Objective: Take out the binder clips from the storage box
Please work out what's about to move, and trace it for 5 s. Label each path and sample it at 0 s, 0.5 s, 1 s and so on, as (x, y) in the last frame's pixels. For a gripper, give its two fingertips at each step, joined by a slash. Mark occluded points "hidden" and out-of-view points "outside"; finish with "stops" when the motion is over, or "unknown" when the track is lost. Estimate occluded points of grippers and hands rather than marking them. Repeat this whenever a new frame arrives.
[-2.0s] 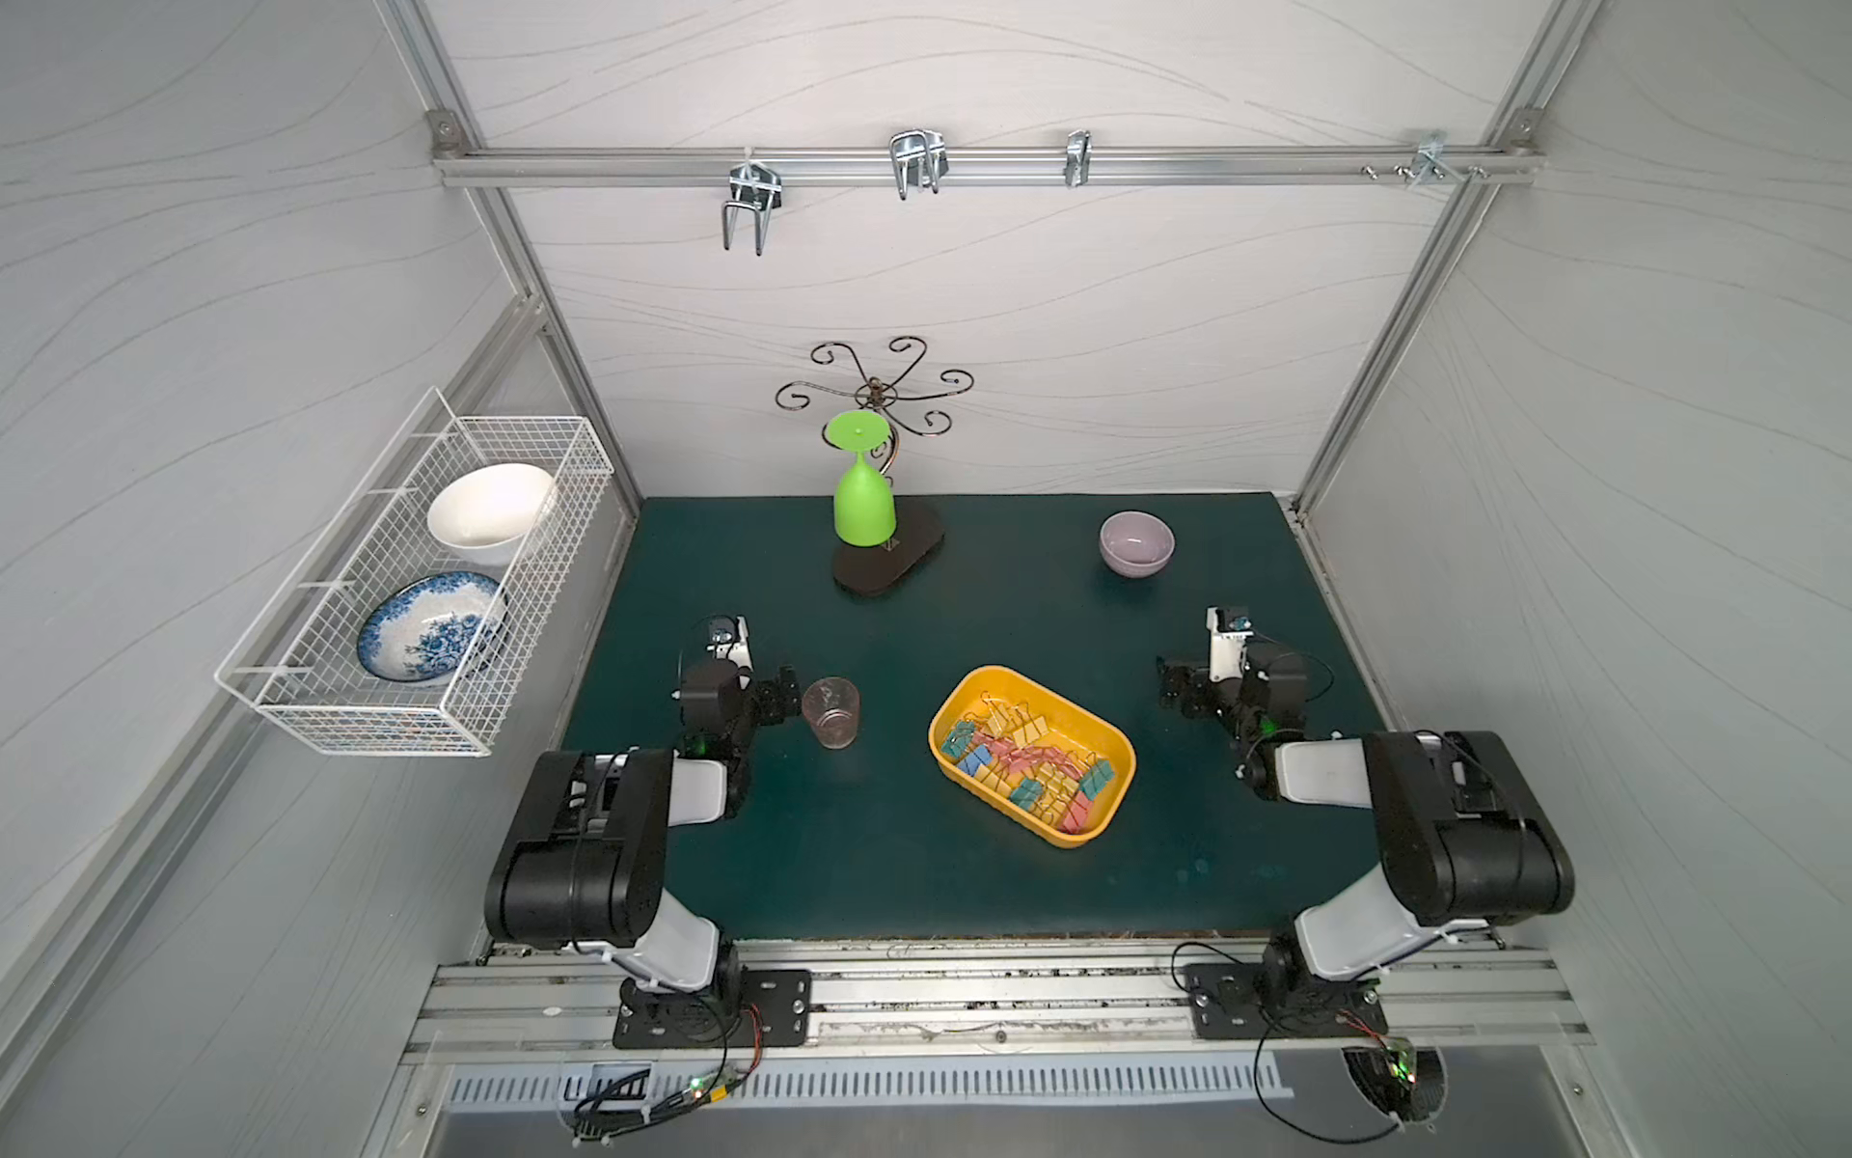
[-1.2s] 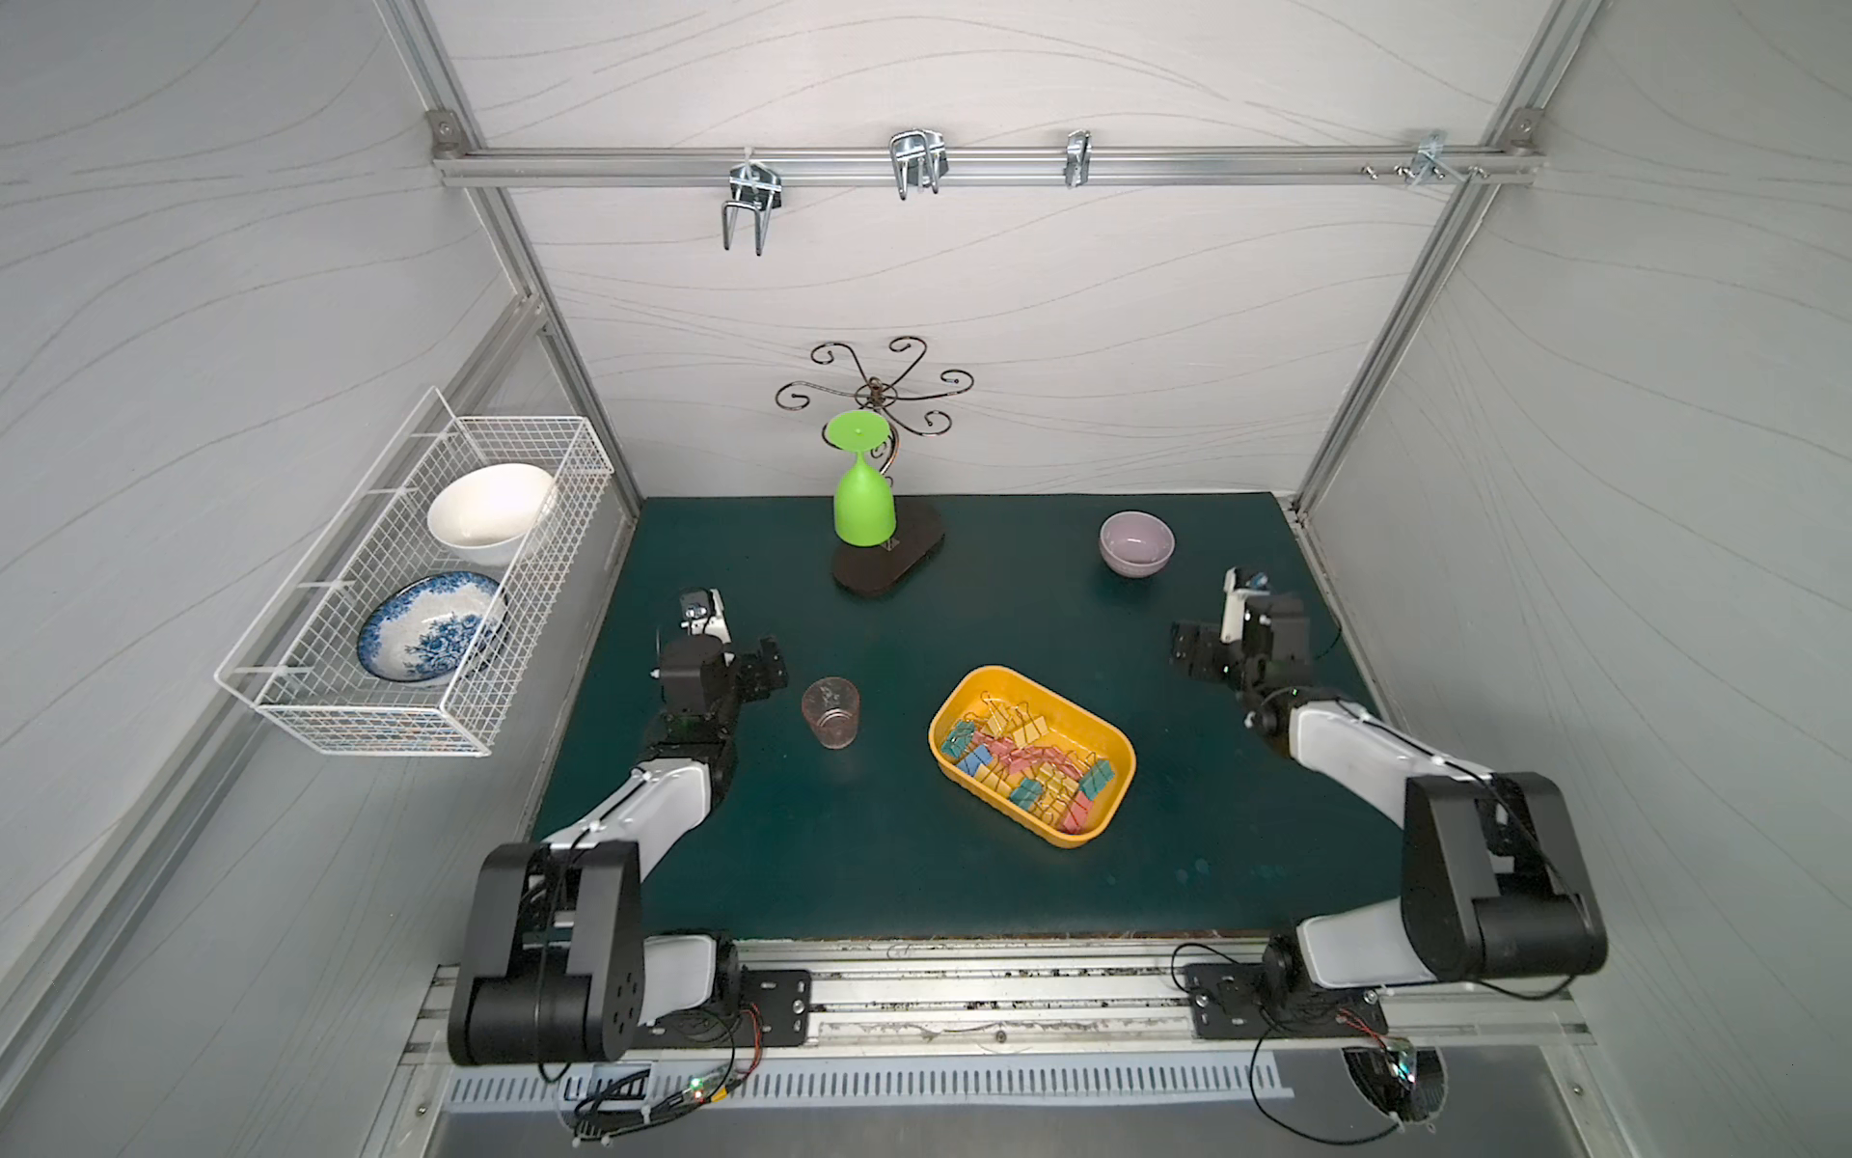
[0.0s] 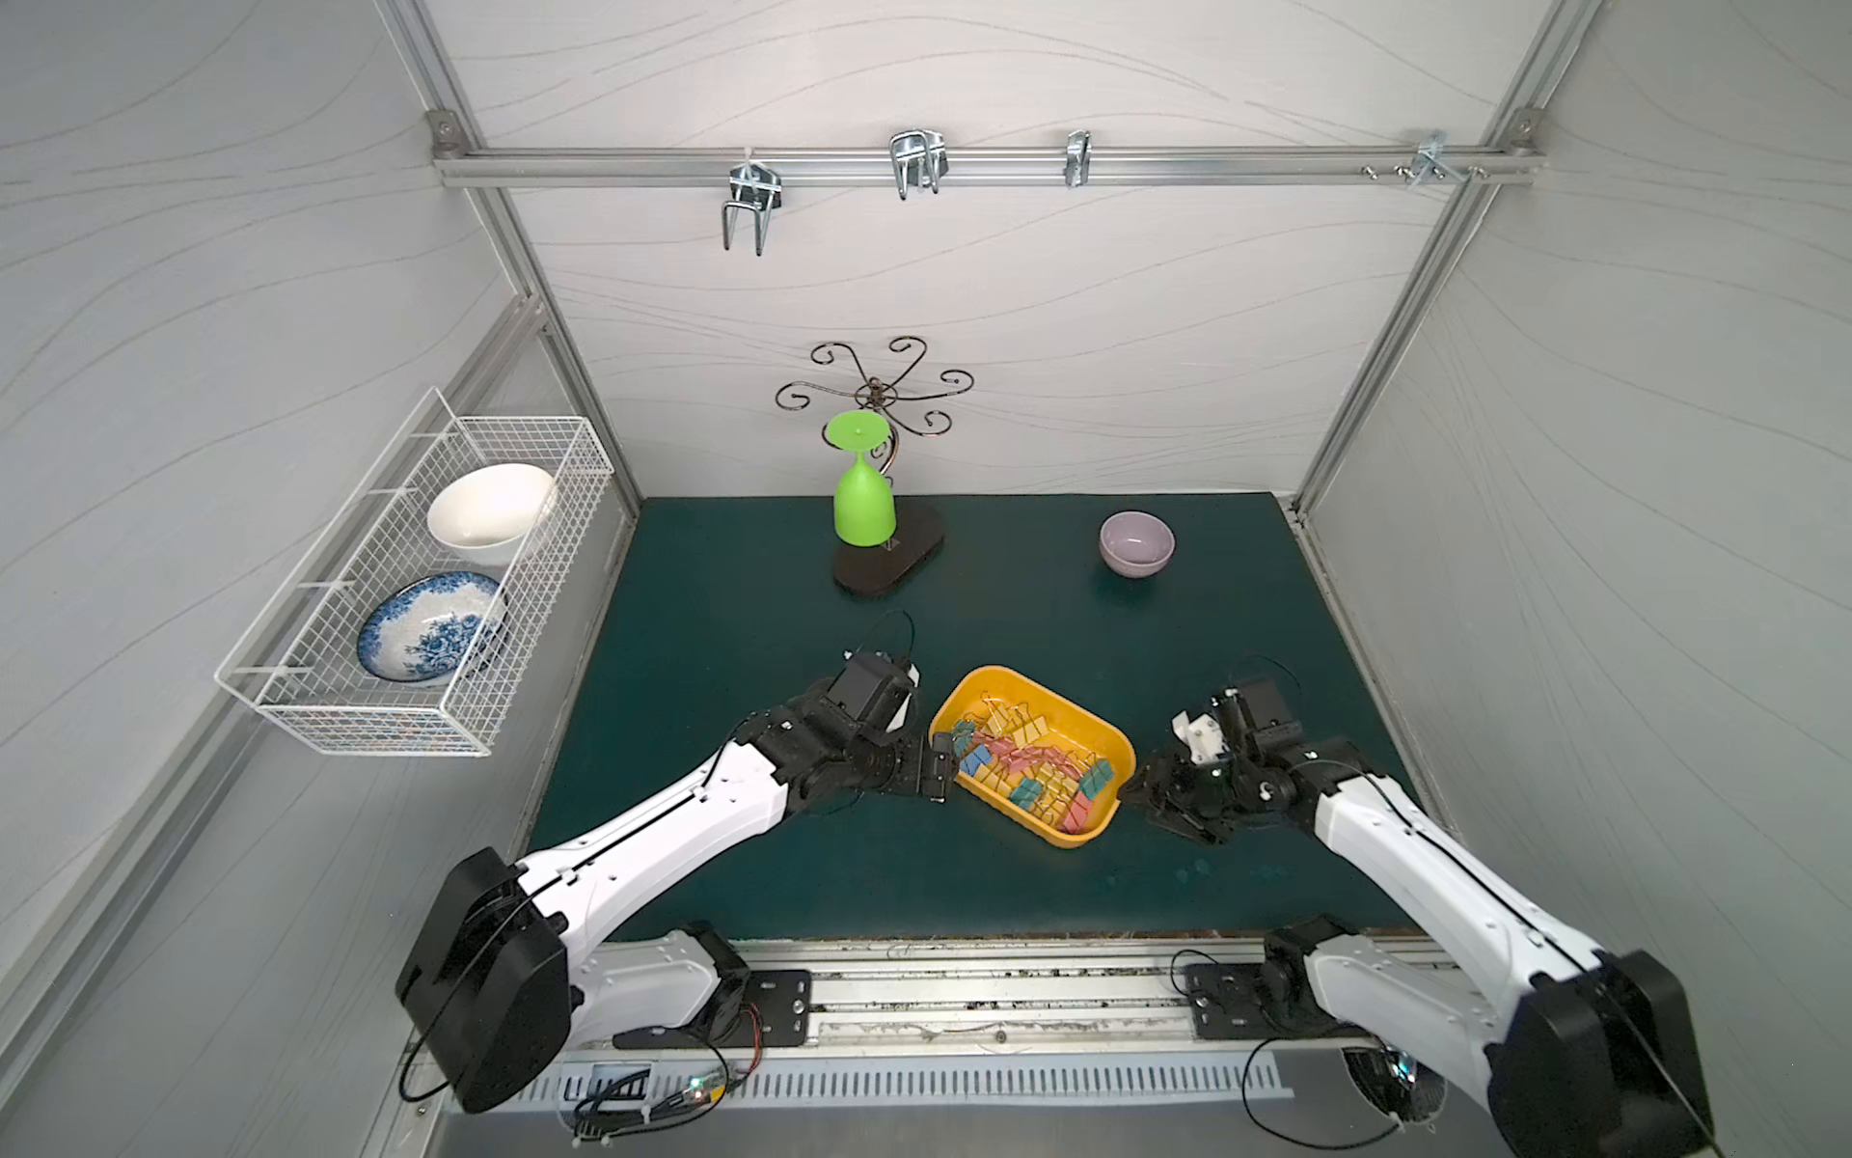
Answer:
yellow storage box: (1030, 756) (1033, 756) (1022, 735) (1024, 730) (1024, 730) (1005, 706) (990, 694) stops
teal binder clip: (1097, 776) (1097, 776) (1088, 744) (1085, 735) (1085, 735) (1066, 700) (1046, 680) stops
pink binder clip: (1077, 813) (1077, 813) (1077, 782) (1077, 773) (1077, 773) (1065, 737) (1053, 716) stops
yellow binder clip: (1053, 799) (1053, 799) (1053, 776) (1053, 767) (1053, 767) (1041, 734) (1030, 715) stops
robot's left gripper: (891, 759)/(958, 768) (898, 718)/(966, 728) (876, 714)/(944, 717) (876, 727)/(944, 729) (881, 729)/(945, 726) (881, 720)/(945, 718) (879, 721)/(943, 721) (870, 698)/(936, 701) stops
robot's right gripper: (1119, 793)/(1146, 812) (1119, 774)/(1134, 783) (1116, 725)/(1122, 726) (1102, 674)/(1126, 682) (1109, 738)/(1125, 746) (1088, 703)/(1091, 704) (1064, 673)/(1074, 674) (1040, 649)/(1061, 648) (1027, 669)/(1046, 667) (1031, 659)/(1041, 658) (1044, 667)/(1047, 666)

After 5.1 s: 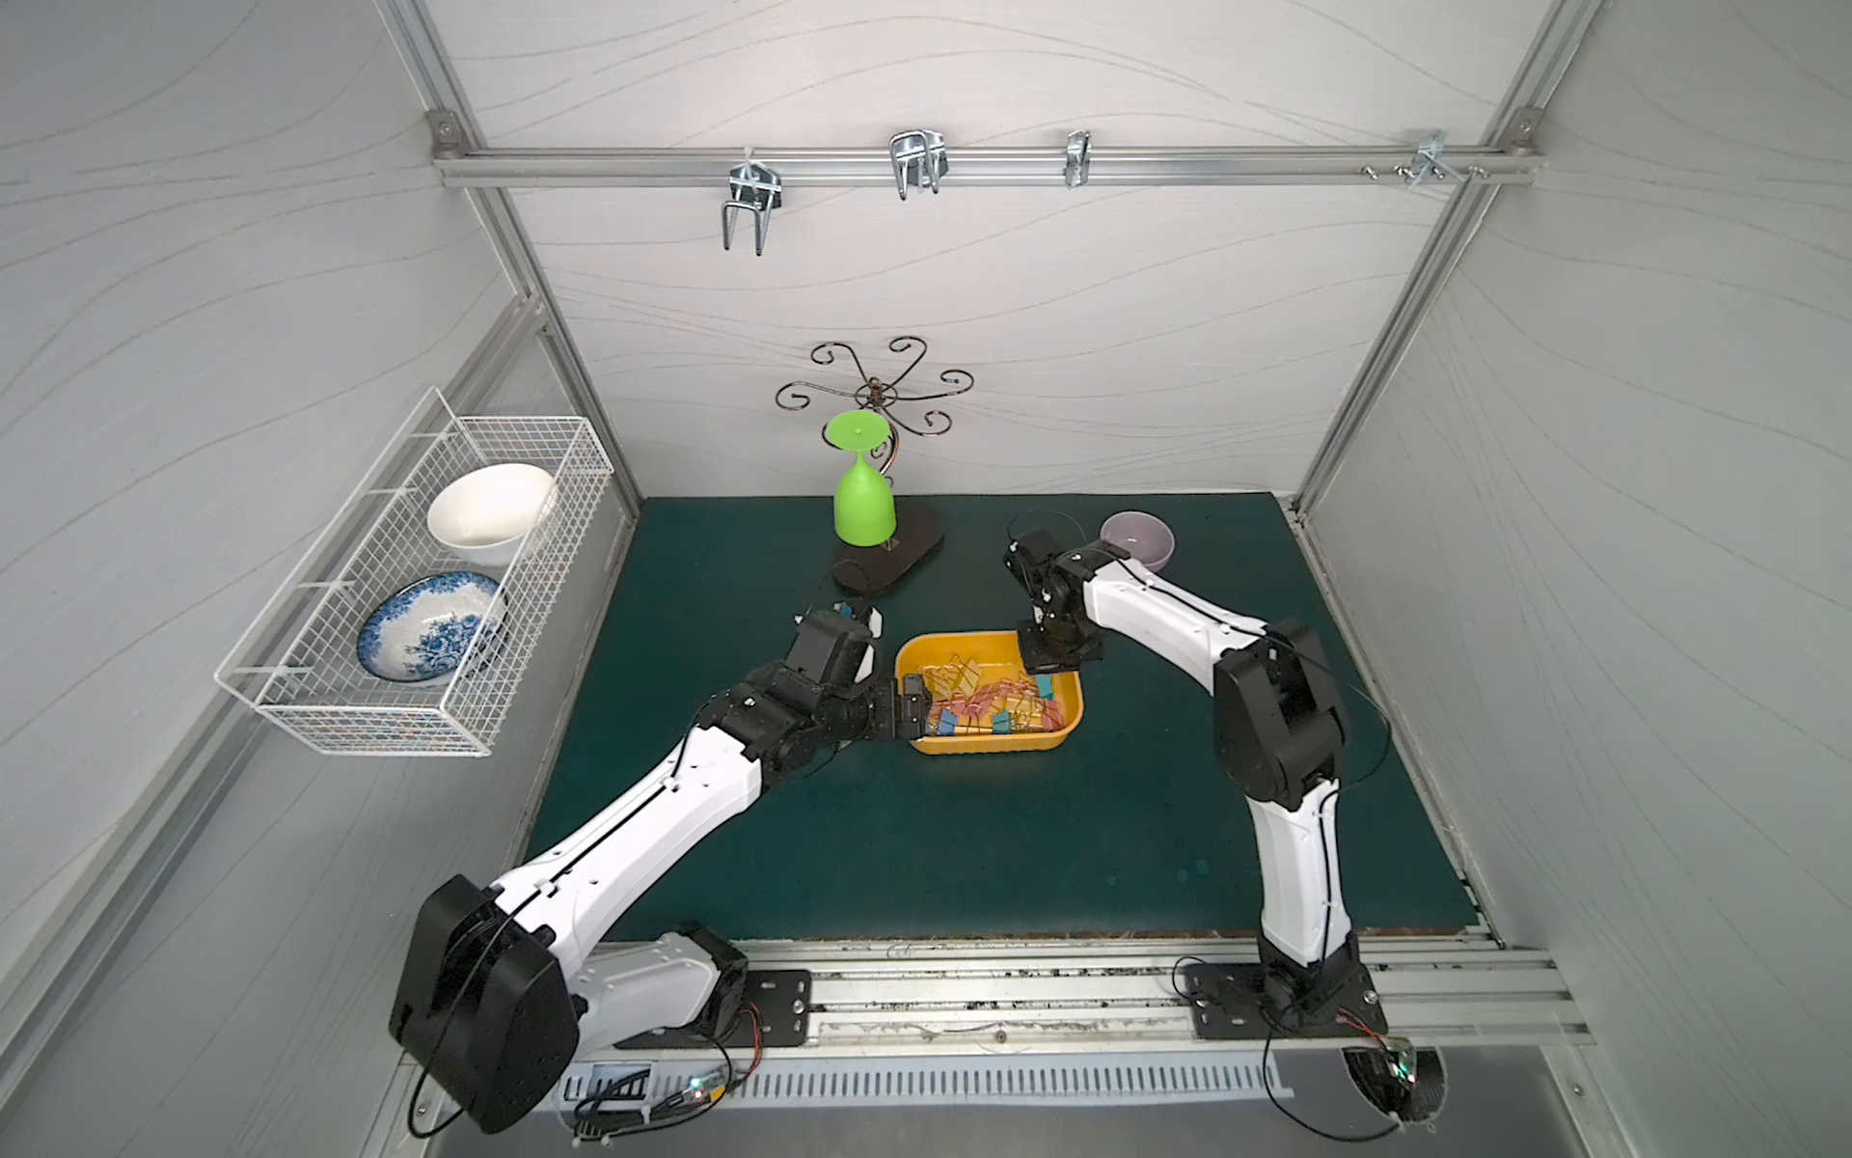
teal binder clip: (1045, 683) (1065, 643) (1131, 648) (1113, 659) (1102, 662) (1095, 669) (1097, 669) hidden hidden hidden (1097, 669)
robot's left gripper: (863, 699)/(930, 701) (884, 692)/(948, 693) (957, 686)/(1023, 695) (948, 687)/(1015, 694) (945, 687)/(1012, 694) (936, 690)/(1003, 697) (872, 696)/(940, 695) (867, 701)/(935, 700) (868, 702)/(935, 700) stops
robot's right gripper: (1050, 666)/(1050, 666) (1086, 620)/(1086, 620) (1143, 670)/(1143, 670) (1129, 655)/(1129, 655) (1116, 673)/(1122, 681) (1117, 676)/(1135, 693) (1035, 697)/(1056, 696) (1035, 703)/(1053, 699) (1033, 709)/(1049, 706) (1058, 698)/(1058, 698) (1066, 672)/(1066, 672)

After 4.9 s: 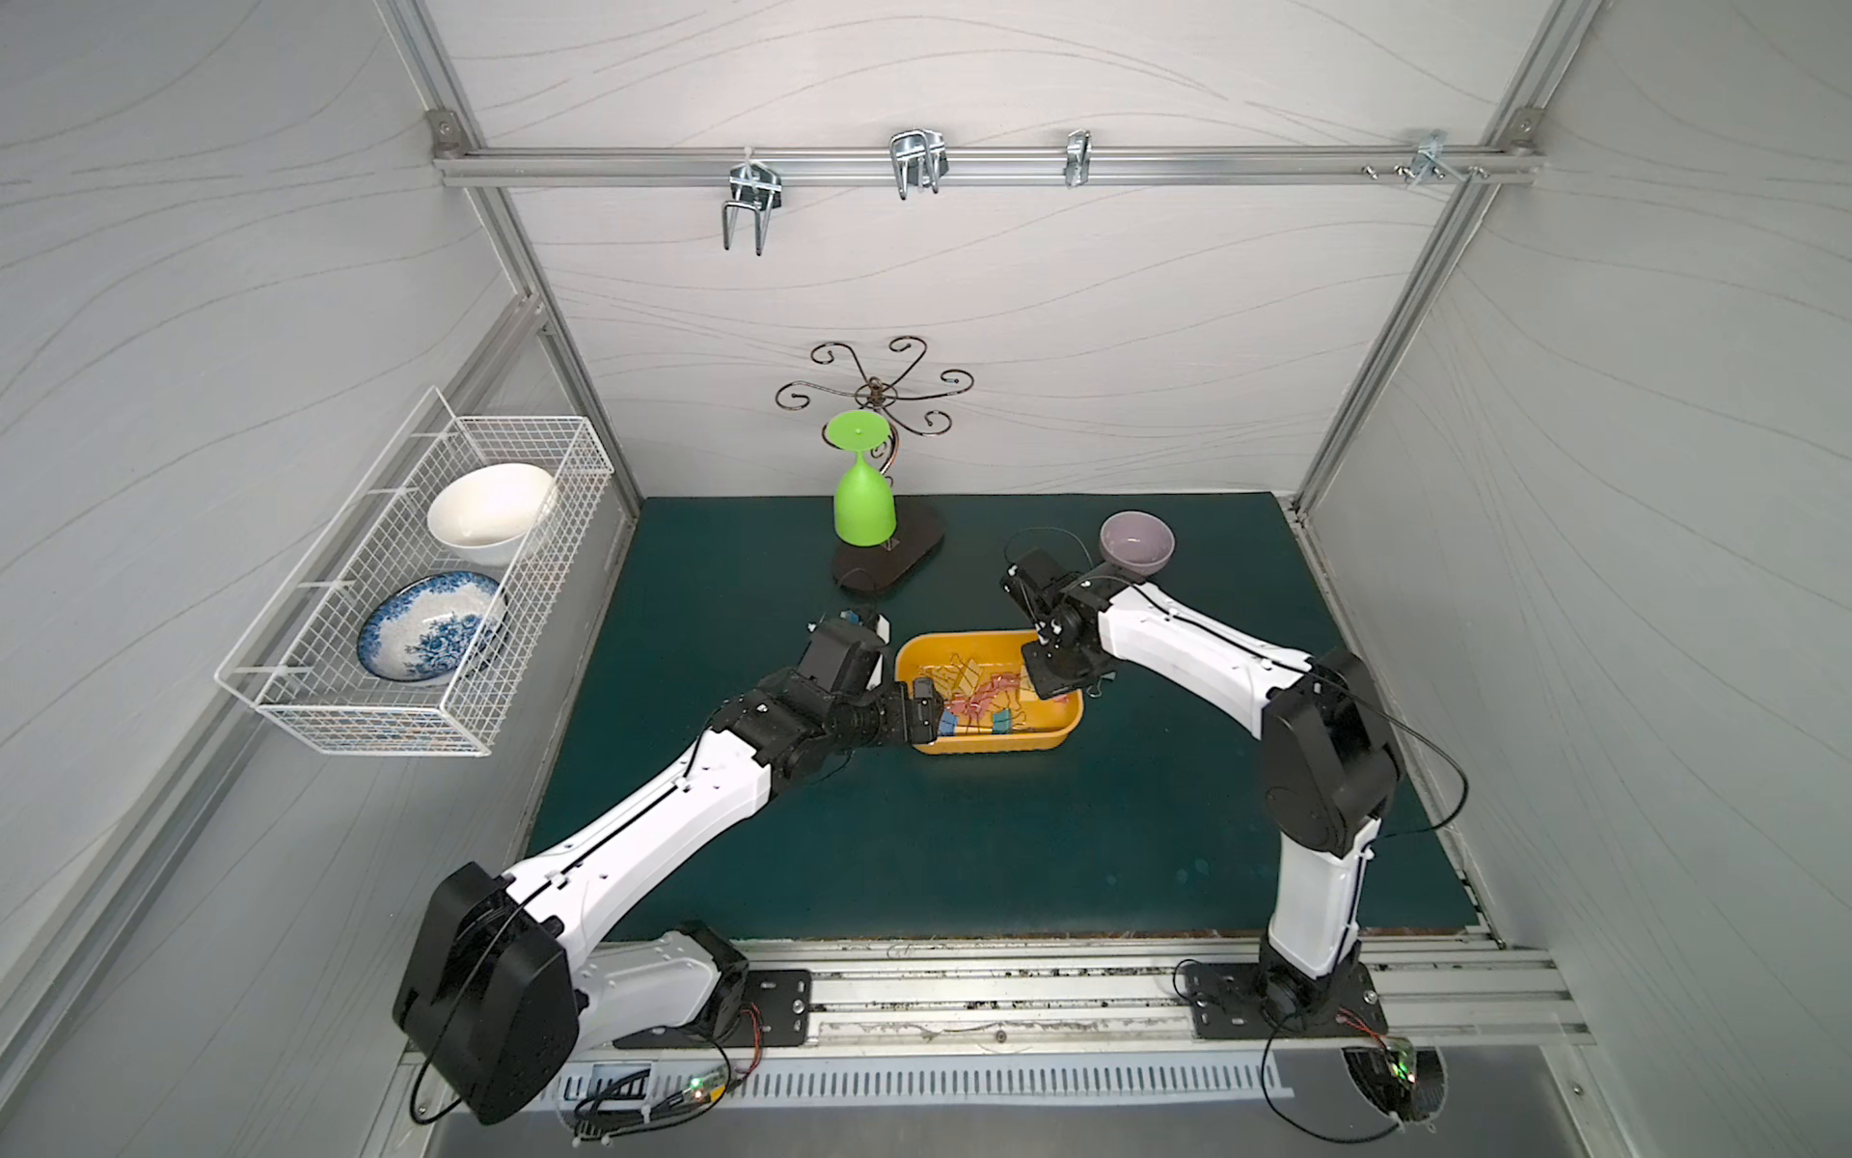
robot's left gripper: (878, 709)/(944, 707) (888, 716)/(952, 713) (895, 724)/(958, 719) (900, 721)/(963, 717) (889, 713)/(953, 707) (868, 708)/(934, 700) (854, 711)/(922, 700) (840, 708)/(909, 695) stops
robot's right gripper: (1063, 676)/(1063, 676) (1077, 663)/(1077, 663) (1097, 663)/(1097, 663) (1080, 659)/(1080, 659) (1068, 655)/(1068, 655) (1069, 642)/(1069, 642) (1068, 644)/(1068, 644) (1070, 651)/(1070, 651) (1076, 635)/(1076, 635) (1082, 651)/(1082, 651) (1090, 664)/(1090, 664)

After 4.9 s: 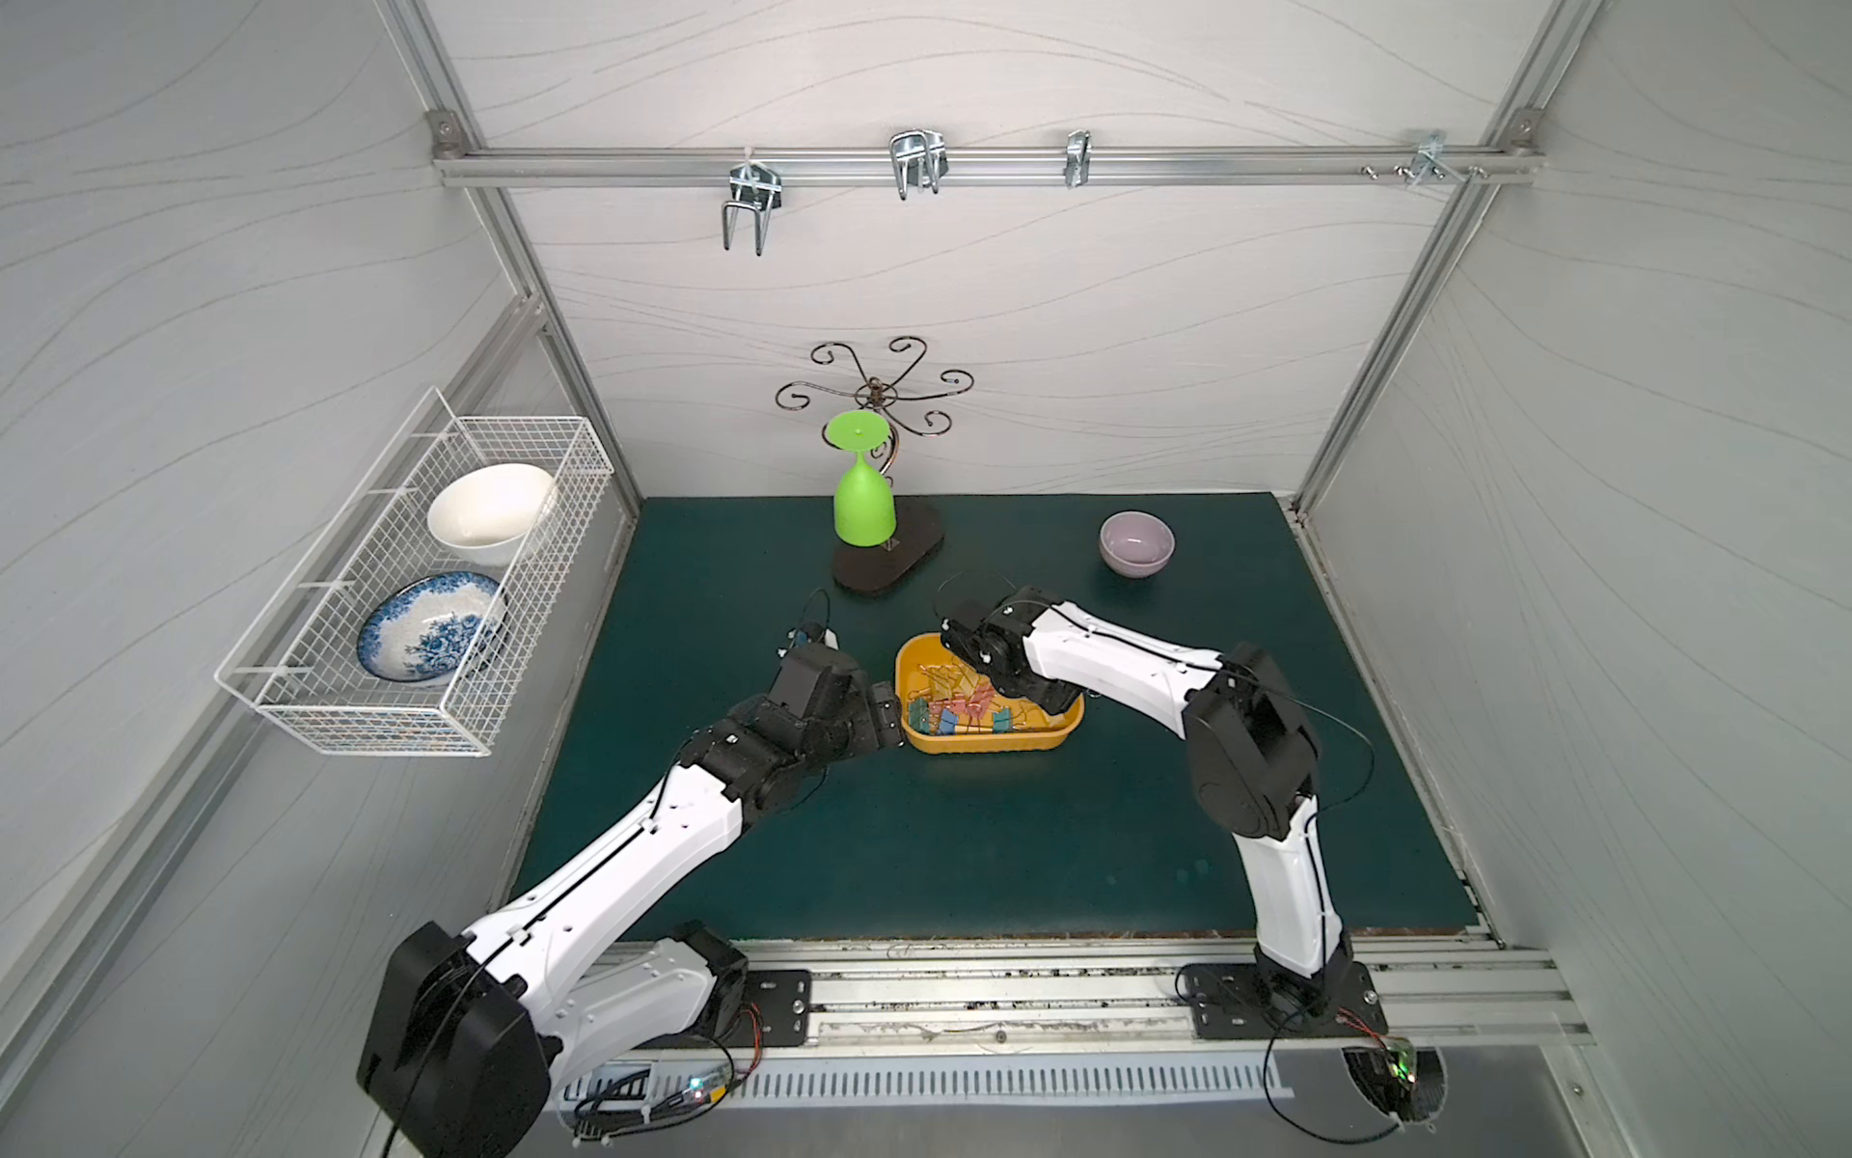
yellow binder clip: hidden hidden hidden hidden hidden (1033, 675) (1033, 675) (1035, 672) (1031, 672) (1013, 652) (997, 646)
robot's left gripper: (832, 720)/(898, 705) (834, 720)/(899, 705) (893, 705)/(934, 705) (965, 713)/(999, 706) (993, 696)/(1021, 678) (999, 688)/(1014, 672) (1010, 684)/(1019, 672) (1013, 683)/(1017, 678) (1004, 672)/(1005, 672) (988, 634)/(989, 634) (977, 624)/(977, 623)
robot's right gripper: (1090, 664)/(1090, 664) (1079, 663)/(1079, 663) (1075, 643)/(1075, 643) (1070, 655)/(1070, 655) (1066, 640)/(1066, 640) (1064, 636)/(1064, 636) (1064, 640)/(1064, 640) (1065, 640)/(1065, 640) (1087, 635)/(1087, 635) (1092, 650)/(1092, 650) (1069, 657)/(1069, 657)

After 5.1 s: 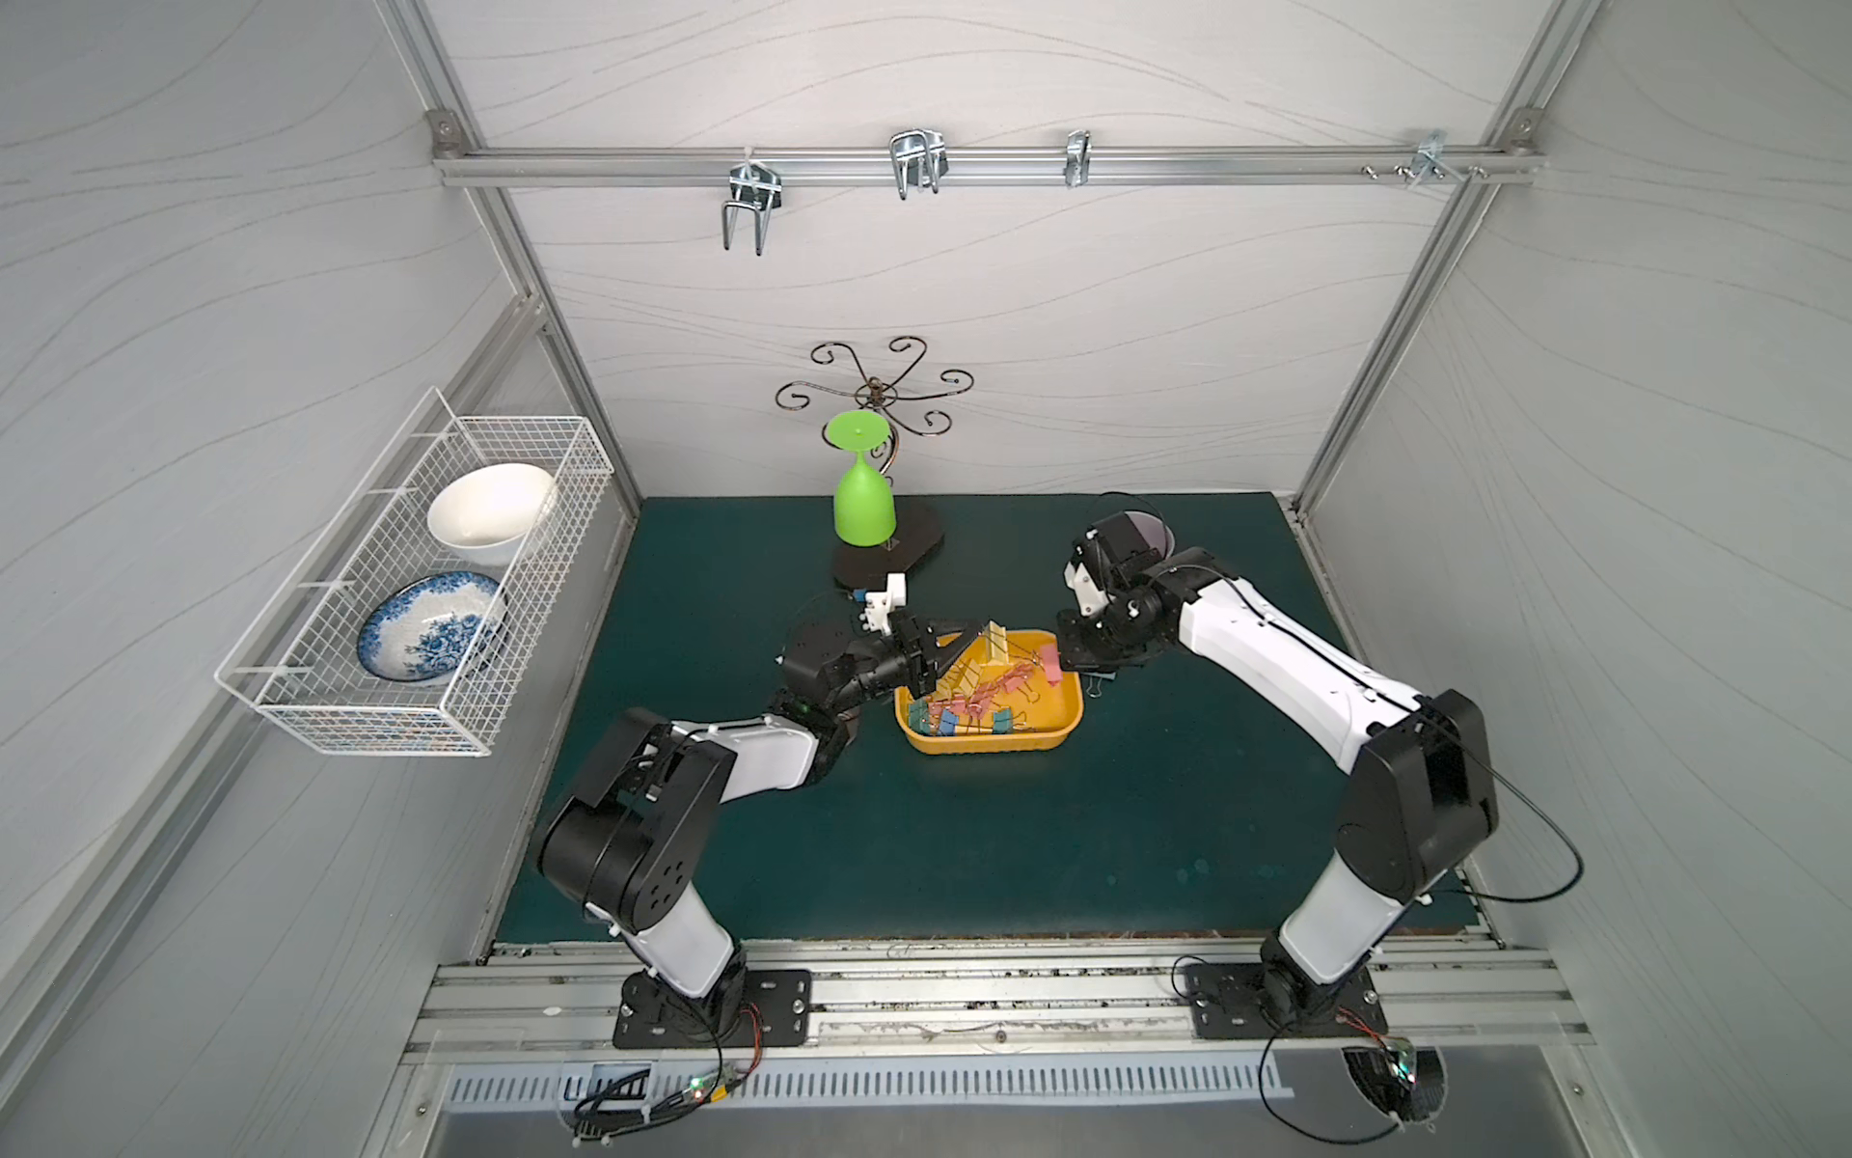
pink binder clip: (1050, 660) hidden (1062, 585) (1046, 596) (1031, 607) stops
yellow binder clip: (995, 646) (967, 640) (1033, 602) (1019, 616) (1004, 629) (991, 632) stops
robot's left gripper: (976, 624)/(976, 623) (965, 612)/(965, 611) (921, 662)/(940, 647) (969, 683)/(1000, 699) (984, 665)/(1023, 707) (975, 639)/(1020, 682) (970, 624)/(1013, 658) (928, 639)/(989, 675) (943, 628)/(1004, 676) (974, 611)/(1012, 655) (964, 611)/(998, 644)
robot's right gripper: (1069, 659)/(1069, 659) (1035, 650)/(1035, 650) (1082, 588)/(1082, 588) (1066, 611)/(1066, 611) (1044, 618)/(1044, 618) stops

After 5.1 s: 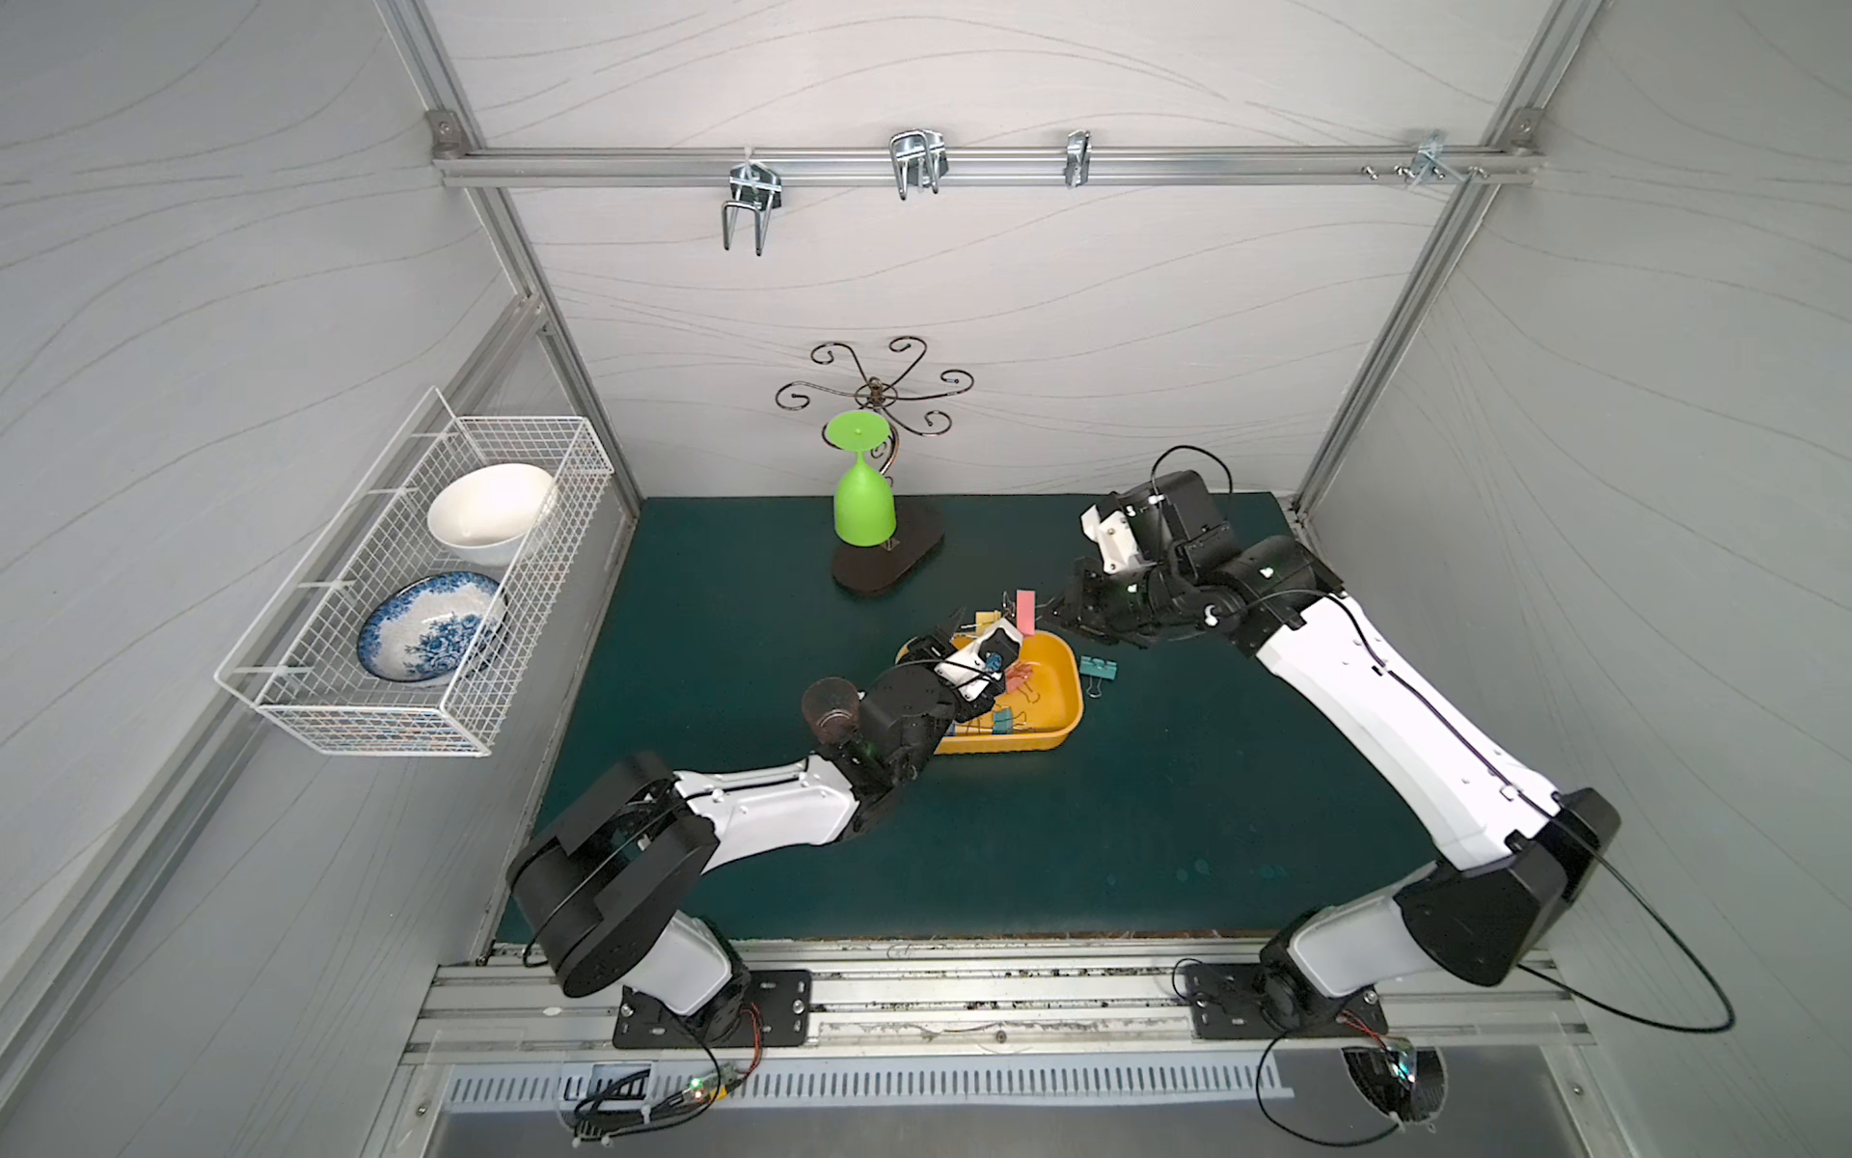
pink binder clip: (1024, 611) (1022, 614) (1022, 628) (1011, 641) (998, 629) (1030, 618) (1141, 654) (1155, 664) (1140, 666) (1137, 666) hidden
yellow binder clip: (987, 628) (984, 631) hidden (952, 620) (959, 603) (970, 602) (961, 621) (959, 642) (961, 662) (977, 680) (979, 667)
robot's left gripper: (966, 609)/(1000, 643) (972, 616)/(985, 627) (947, 602)/(963, 610) (961, 622)/(975, 627) (968, 600)/(982, 605) (983, 596)/(995, 607) (973, 612)/(985, 620) (966, 659)/(977, 666) (972, 668)/(983, 675) (986, 683)/(997, 691) (988, 670)/(1000, 678)
robot's right gripper: (1047, 612)/(1047, 612) (1044, 614)/(1044, 614) (1050, 626)/(1050, 626) (1035, 634)/(1035, 634) (1027, 618)/(1027, 618) (1056, 611)/(1056, 611) (1178, 640)/(1178, 640) (1174, 655)/(1174, 655) (1154, 674)/(1161, 681) (1176, 649)/(1197, 664) (1030, 665)/(1044, 676)

